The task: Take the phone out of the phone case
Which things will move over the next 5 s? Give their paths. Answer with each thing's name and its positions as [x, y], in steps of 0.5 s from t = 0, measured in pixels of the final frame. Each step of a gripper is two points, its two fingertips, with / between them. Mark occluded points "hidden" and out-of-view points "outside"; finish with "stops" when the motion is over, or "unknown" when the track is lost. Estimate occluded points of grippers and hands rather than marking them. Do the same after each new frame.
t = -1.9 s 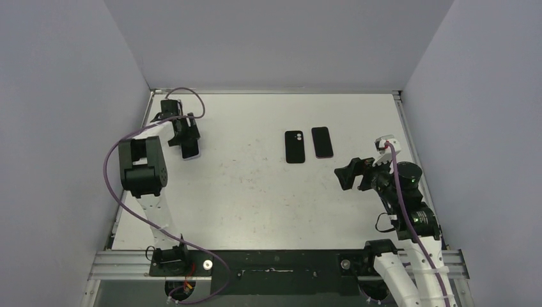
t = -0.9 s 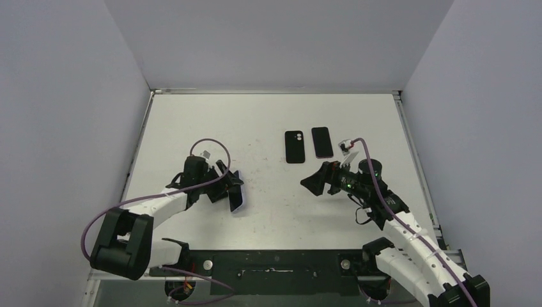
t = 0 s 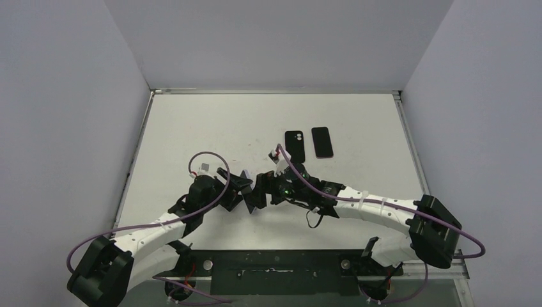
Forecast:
black phone: [249, 193] [252, 191] [257, 181] [275, 157] [287, 147] [277, 145] [269, 152] [264, 154] [259, 146] [258, 141] [259, 140]
lavender phone case: [250, 193] [253, 191] [257, 181] [275, 157] [288, 147] [277, 145] [269, 152] [264, 154] [259, 146] [258, 141] [259, 140]
robot's left gripper: [244, 194]/[251, 181] [247, 194]/[254, 181] [249, 183]/[256, 172] [243, 165]/[251, 159] [250, 158]/[257, 155] [256, 148]/[261, 146] [262, 143]/[264, 142] [264, 142]/[264, 142] [257, 134]/[257, 134] [254, 129]/[254, 128] [254, 128]/[253, 128]
robot's right gripper: [247, 199]/[265, 190] [254, 199]/[258, 197] [259, 190]/[262, 189] [280, 167]/[283, 167] [292, 157]/[294, 158] [285, 156]/[285, 156] [277, 164]/[277, 164] [272, 165]/[273, 165] [272, 162]/[274, 159] [267, 167]/[269, 162] [266, 166]/[267, 161]

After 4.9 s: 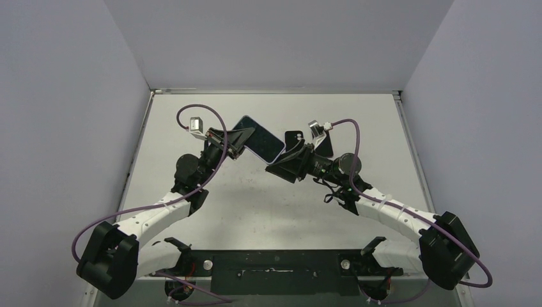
black phone: [259, 140] [260, 141] [260, 143] [259, 147] [257, 152] [253, 152] [252, 160] stops
lavender phone case: [259, 140] [260, 141] [260, 143] [259, 147] [257, 152] [253, 152] [252, 160] stops
robot's left gripper: [254, 128]/[253, 128] [254, 130]/[254, 129] [254, 133]/[254, 132] [256, 137]/[256, 136] [250, 140]/[250, 139] [254, 140]/[254, 140] [255, 148]/[255, 149] [258, 151]/[258, 152] stops
robot's right gripper: [266, 167]/[267, 161] [267, 163]/[267, 161] [265, 167]/[267, 164] [267, 171]/[269, 168] [272, 181]/[276, 174] [274, 189]/[277, 176] [268, 188]/[269, 177] [264, 185]/[264, 180] [265, 190]/[264, 183] stops

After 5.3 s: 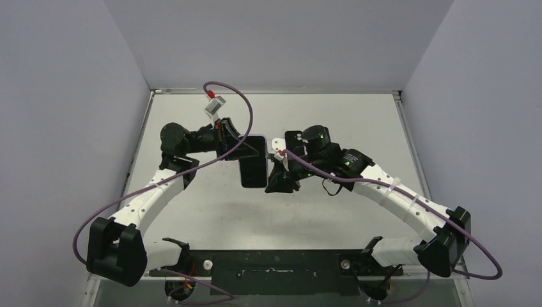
robot's left gripper: [260, 151]/[260, 152] [261, 155]/[261, 156] [259, 151]/[260, 152] [258, 151]/[259, 153] [258, 153]/[258, 154] [258, 155]/[259, 156] [259, 153]/[259, 154] [261, 154]/[261, 155] [261, 149]/[261, 150] [258, 147]/[259, 147] [253, 143]/[253, 143]
robot's right gripper: [265, 188]/[265, 184] [266, 182]/[266, 174] [267, 198]/[267, 181] [264, 195]/[264, 184] [263, 192]/[263, 186] [264, 191]/[263, 187] [264, 186]/[264, 181] [266, 185]/[266, 181] [270, 174]/[271, 171] [278, 168]/[288, 153] [277, 172]/[288, 165]

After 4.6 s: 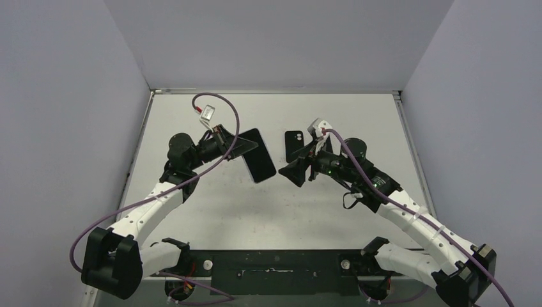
black phone: [257, 155] [255, 154] [253, 153] [253, 151] [252, 149] [261, 153] [262, 153] [261, 149] [267, 137] [270, 133] [270, 132]
lavender phone case: [257, 155] [255, 154] [253, 153] [253, 151] [252, 149] [261, 153] [262, 153] [261, 149] [267, 137] [270, 133] [270, 132]
robot's left gripper: [257, 143]/[257, 143] [252, 142]/[252, 141] [250, 140]/[251, 140] [250, 140]/[250, 139] [250, 138]/[250, 137] [260, 142]/[260, 141] [262, 144]/[263, 142] [255, 142]/[257, 141] [252, 147]/[255, 146] [262, 154]/[265, 153] [266, 156]/[269, 156]
robot's right gripper: [280, 169]/[291, 155] [275, 171]/[284, 167] [271, 168]/[277, 168] [270, 165]/[276, 165] [270, 163]/[275, 163] [269, 164]/[273, 164] [271, 161]/[272, 161] [273, 157]/[273, 157] [279, 146]/[279, 147] stops

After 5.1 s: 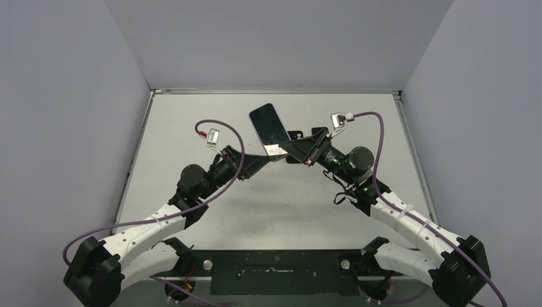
black phone: [270, 132] [270, 134] [272, 136] [267, 145] [273, 152] [323, 131] [343, 132] [348, 138] [340, 136] stops
lavender phone case: [270, 132] [270, 134] [272, 136] [259, 125] [245, 120] [255, 135] [265, 143] [272, 150] [275, 145] stops
robot's left gripper: [267, 157]/[270, 156] [271, 152]/[272, 152] [273, 153]/[273, 153] [264, 147]/[265, 147] [238, 136]/[239, 136] [246, 151]/[247, 151] [257, 155]/[258, 154] [265, 159]/[266, 159] [269, 154]/[269, 154] [268, 154]/[271, 153] [264, 153]/[274, 150]
robot's right gripper: [280, 143]/[281, 143] [280, 145]/[280, 145] [280, 148]/[281, 148] [277, 152]/[278, 152] [281, 162]/[282, 162] [331, 139]/[333, 139] [354, 147]/[355, 149] [351, 146]/[353, 147] [343, 144]/[344, 145] [339, 146]/[342, 149] [340, 145]/[349, 150]

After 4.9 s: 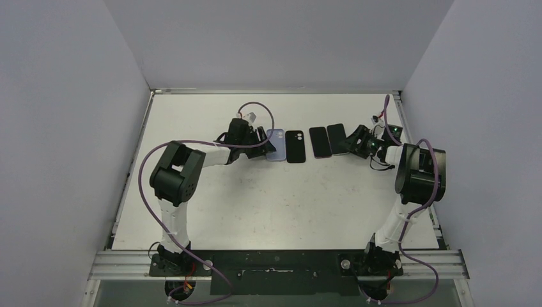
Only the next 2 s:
robot's left gripper: [265, 153]/[274, 150] [250, 155]/[266, 152] [200, 125]/[226, 122] [148, 154]/[178, 146] [152, 175]/[180, 166]
robot's right gripper: [340, 145]/[348, 149] [349, 149]/[364, 157] [374, 120]/[402, 127] [392, 141]/[426, 150] [392, 156]/[425, 167]

